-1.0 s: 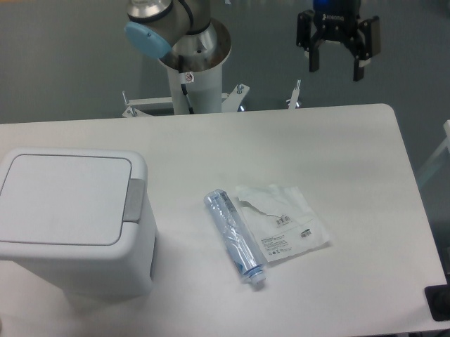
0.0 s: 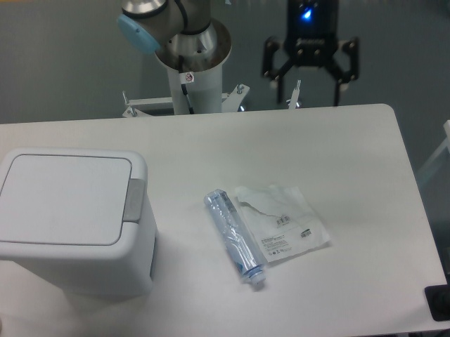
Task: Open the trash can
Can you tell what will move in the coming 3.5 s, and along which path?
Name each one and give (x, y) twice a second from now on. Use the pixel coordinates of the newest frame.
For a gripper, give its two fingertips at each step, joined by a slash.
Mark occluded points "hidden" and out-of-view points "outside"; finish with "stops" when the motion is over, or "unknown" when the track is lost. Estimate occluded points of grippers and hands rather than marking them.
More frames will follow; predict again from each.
white trash can lid: (64, 199) (64, 199) (64, 199) (64, 199) (64, 199) (53, 195) (29, 186) (10, 179)
gripper: (337, 102)/(285, 99) (276, 141)/(221, 141) (221, 181)/(165, 177) (205, 192)/(150, 187) (197, 202)/(142, 195) (197, 208)/(144, 201) (197, 209)/(144, 203) (195, 203)/(139, 195)

